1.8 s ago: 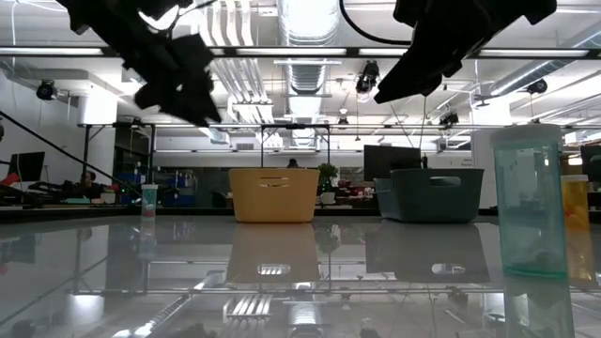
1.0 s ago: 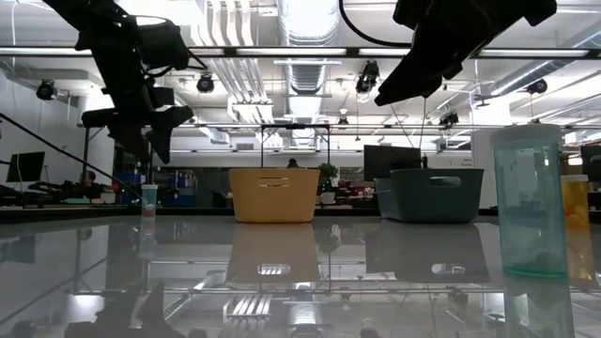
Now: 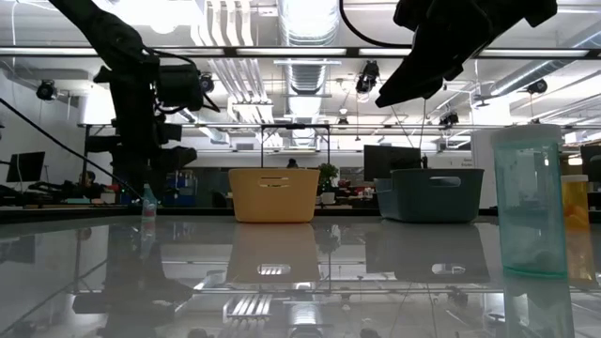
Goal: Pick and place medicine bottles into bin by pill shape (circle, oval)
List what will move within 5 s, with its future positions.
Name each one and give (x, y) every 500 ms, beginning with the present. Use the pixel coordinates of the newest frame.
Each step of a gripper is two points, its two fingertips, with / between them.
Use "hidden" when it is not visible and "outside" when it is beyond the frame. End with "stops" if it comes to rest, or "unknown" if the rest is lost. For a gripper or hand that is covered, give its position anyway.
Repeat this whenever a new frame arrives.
teal pill bottle with red pills: (149, 201) (177, 180) (206, 158) (246, 157) (278, 167) hidden hidden hidden hidden hidden hidden
robot's left gripper: (145, 191)/(157, 194) (155, 186)/(164, 187) (200, 151)/(207, 150) (239, 144)/(245, 142) (276, 149)/(281, 149) (286, 173)/(292, 174) (286, 181)/(291, 182) (282, 184)/(289, 185) (282, 178)/(290, 179) (288, 133)/(295, 131) (289, 100)/(295, 98)
robot's right gripper: (380, 94)/(376, 104) (380, 95)/(377, 106) (384, 101)/(380, 111) (389, 113)/(385, 122) (389, 113)/(385, 122) (389, 113)/(385, 122) (389, 113)/(385, 122) (389, 113)/(385, 122) (389, 113)/(385, 123) (392, 110)/(391, 126) (495, 122)/(499, 141)

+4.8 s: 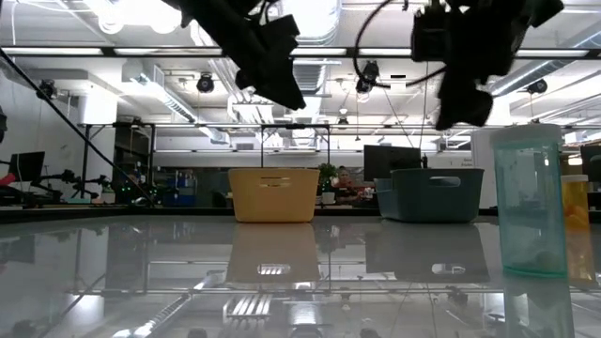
amber pill bottle: (575, 202) (575, 202) (575, 202) (575, 202) (575, 202) (557, 175) (457, 119) (369, 109) (327, 125) (302, 151) (291, 172)
robot's left gripper: (294, 105)/(300, 104) (274, 102)/(280, 101) (267, 104)/(272, 103) (268, 101)/(273, 101) (268, 101)/(273, 101) (266, 102)/(272, 101) (257, 96)/(263, 98) (232, 79)/(237, 80) (221, 68)/(227, 68) stops
robot's right gripper: (440, 98)/(438, 128) (543, 141)/(551, 149) (574, 174)/(584, 173) (574, 192)/(583, 190) (574, 193)/(579, 192) (549, 173)/(556, 174) (454, 108)/(460, 113) (363, 96)/(368, 100) (322, 111)/(326, 114) (300, 144)/(304, 145) (289, 165)/(292, 165)

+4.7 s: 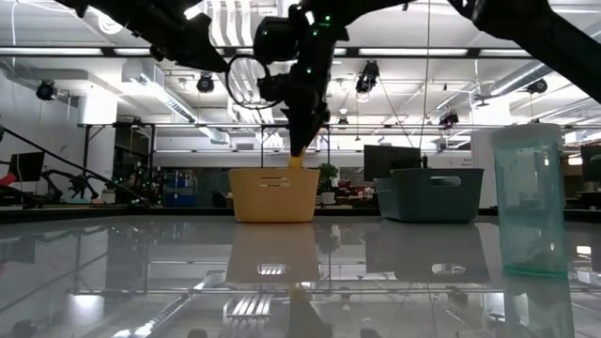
amber pill bottle: (295, 163) (289, 178) hidden hidden hidden hidden hidden hidden hidden hidden hidden
robot's right gripper: (295, 156)/(299, 156) (287, 172)/(290, 172) (287, 187)/(290, 187) (287, 187)/(290, 187) (285, 181)/(292, 181) (297, 130)/(303, 134) (324, 97)/(328, 107) (383, 75)/(374, 93) outside/(458, 5) outside/(576, 17) (585, 65)/(501, 112)

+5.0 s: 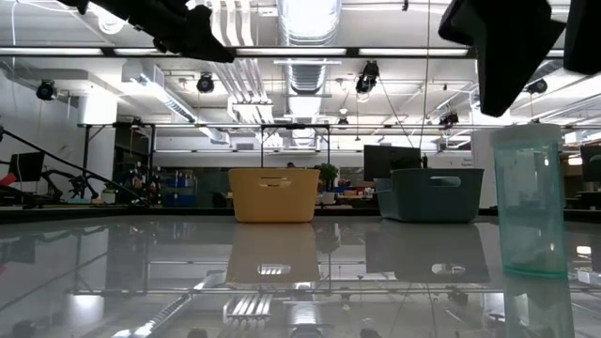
teal pill bottle with pale pills: (531, 200) (531, 200) (531, 200) (529, 198) (521, 173) (414, 79) (399, 79) (427, 126) (431, 160) (435, 171) hidden
robot's left gripper: (225, 58)/(230, 57) (225, 58)/(230, 58) (225, 58)/(230, 58) (224, 57)/(230, 57) (224, 57)/(230, 57) (235, 45)/(239, 43) (246, 21)/(245, 16) stops
robot's right gripper: (585, 65)/(501, 112) (564, 118)/(488, 142) (557, 141)/(487, 159) (541, 145)/(497, 156) (527, 122)/(493, 136) (413, 54)/(409, 65) (394, 67)/(400, 71) (422, 119)/(427, 121) (433, 155)/(438, 156) (430, 172)/(434, 172) (422, 192)/(426, 191)

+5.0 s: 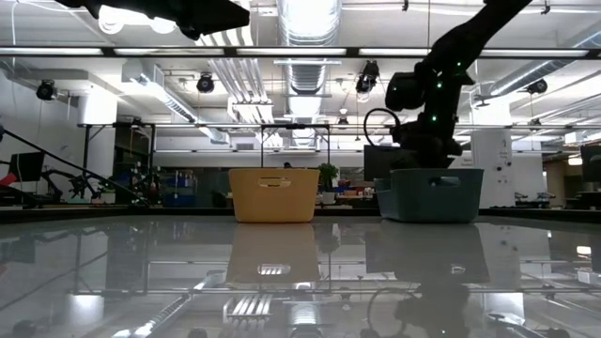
robot's left gripper: (246, 20)/(246, 15) (246, 20)/(246, 15) (246, 20)/(246, 14) (245, 25)/(245, 20) (242, 37)/(241, 25) (220, 39)/(218, 16) (40, 122)/(55, 99) outside outside outside outside
robot's right gripper: (422, 192)/(426, 191) (414, 189)/(419, 189) (411, 176)/(416, 176) (394, 134)/(399, 136) (375, 70)/(377, 73) (374, 50)/(374, 53) (370, 35)/(369, 39) (371, 29)/(368, 32) stops

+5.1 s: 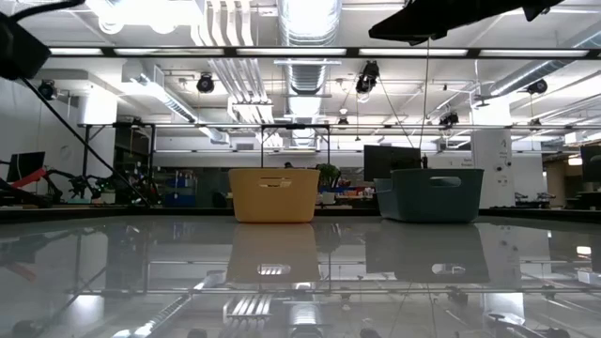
teal pill bottle with red pills: hidden hidden hidden hidden (104, 99) (224, 110) (259, 132) (260, 153) (260, 173) hidden hidden
robot's left gripper: outside outside outside outside (105, 84)/(116, 74) (224, 97)/(231, 90) (246, 136)/(251, 135) (254, 144)/(258, 144) (255, 161)/(260, 161) (256, 177)/(261, 177) (258, 186)/(262, 187)
robot's right gripper: (371, 31)/(368, 34) (371, 31)/(369, 35) (372, 32)/(369, 35) (372, 33)/(369, 37) (377, 46)/(374, 50) (381, 55)/(377, 59) (382, 58)/(378, 62) (383, 60)/(380, 64) stops

